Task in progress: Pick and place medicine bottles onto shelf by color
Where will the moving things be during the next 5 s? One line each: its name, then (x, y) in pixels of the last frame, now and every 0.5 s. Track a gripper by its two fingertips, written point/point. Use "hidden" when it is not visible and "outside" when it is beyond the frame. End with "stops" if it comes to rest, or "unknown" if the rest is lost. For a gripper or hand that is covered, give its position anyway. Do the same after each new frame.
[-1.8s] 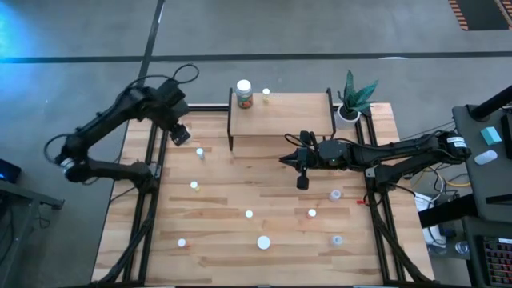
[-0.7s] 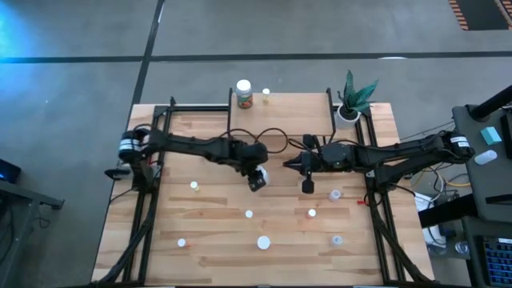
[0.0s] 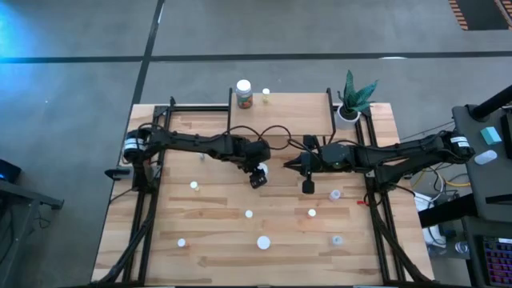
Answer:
robot's left gripper: (259, 163)/(263, 174) (252, 163)/(254, 173) (235, 168)/(234, 175) (228, 168)/(228, 174) stops
robot's right gripper: (284, 165)/(284, 165) (280, 167)/(280, 163) (263, 173)/(273, 160) (251, 174)/(265, 164) (256, 171)/(265, 164) (254, 171)/(266, 162) (260, 177)/(271, 167) (259, 180)/(269, 169) (256, 178)/(266, 168) (256, 173)/(266, 165) (255, 171)/(264, 164)

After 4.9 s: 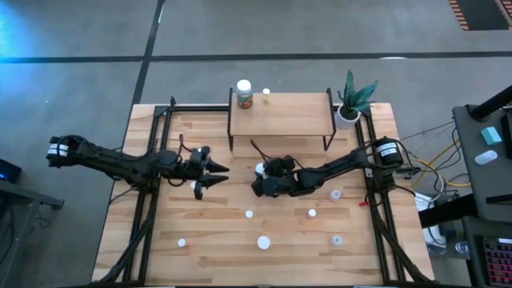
large white medicine bottle: (262, 172) (257, 181) (253, 185) (254, 181) (256, 179) (258, 179) (258, 179) (258, 179) (259, 173) (268, 145) (276, 116)
robot's right gripper: (255, 172)/(265, 163) (251, 176)/(256, 168) (251, 189)/(249, 180) (255, 183)/(255, 169) (255, 173)/(263, 158) (257, 177)/(269, 167) (252, 183)/(265, 172) (251, 179)/(263, 170) (252, 178)/(258, 172) (258, 165)/(265, 157) (277, 98)/(284, 92)

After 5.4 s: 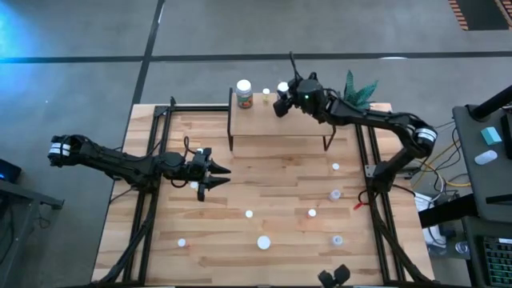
robot's right gripper: (279, 89)/(286, 84) (278, 90)/(287, 84) (281, 84)/(293, 75) (285, 107)/(289, 100) (282, 152)/(282, 152) (299, 198)/(299, 197) (314, 219)/(315, 209) (315, 221)/(316, 207) (312, 220)/(314, 206) (310, 219)/(311, 206) (310, 216)/(311, 211)

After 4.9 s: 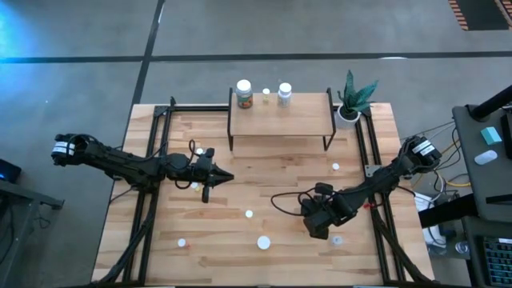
robot's left gripper: (234, 177)/(234, 177) (234, 177)/(234, 177) (234, 177)/(234, 177) (234, 176)/(234, 177) (234, 176)/(234, 177) (234, 177)/(234, 177) (234, 182)/(233, 182) (233, 188)/(233, 189) stops
robot's right gripper: (310, 217)/(311, 210) (303, 202)/(303, 195) (297, 118)/(300, 113) (300, 100)/(304, 96) (299, 98)/(303, 93) (299, 97)/(305, 88) (309, 96)/(314, 87) (293, 141)/(293, 141) (294, 187)/(294, 187) (314, 200)/(315, 195) (328, 214)/(332, 200)

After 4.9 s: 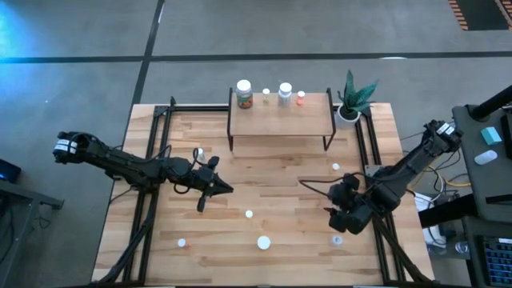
small translucent white bottle: hidden (334, 195) (334, 195) hidden (304, 146) hidden hidden (317, 100) stops
robot's left gripper: (234, 190)/(233, 191) (233, 190)/(233, 191) (233, 190)/(233, 191) (233, 190)/(233, 191) (234, 190)/(233, 191) (234, 190)/(233, 191) (234, 190)/(234, 191) (235, 192)/(235, 192) (249, 223)/(249, 224) (248, 215)/(246, 222) (250, 211)/(246, 224)
robot's right gripper: (325, 211)/(329, 198) (333, 202)/(342, 190) (331, 203)/(339, 193) (322, 203)/(325, 198) (302, 128)/(306, 122) (314, 100)/(318, 96) (314, 100)/(320, 96) (318, 94)/(327, 88) (311, 121)/(311, 120) (298, 160)/(298, 160) (298, 163)/(298, 163)

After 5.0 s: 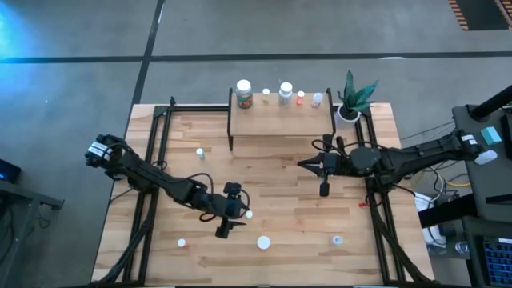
small yellow bottle with white cap: (249, 214) hidden hidden hidden (249, 215) (249, 204) (249, 151) (248, 119) (247, 113) stops
robot's left gripper: (250, 211)/(246, 224) (259, 232)/(252, 246) (260, 227)/(254, 240) (254, 211)/(250, 225) (253, 211)/(249, 222) (253, 212)/(252, 218) (250, 149)/(251, 155) (248, 111)/(250, 115) (245, 107)/(248, 111) stops

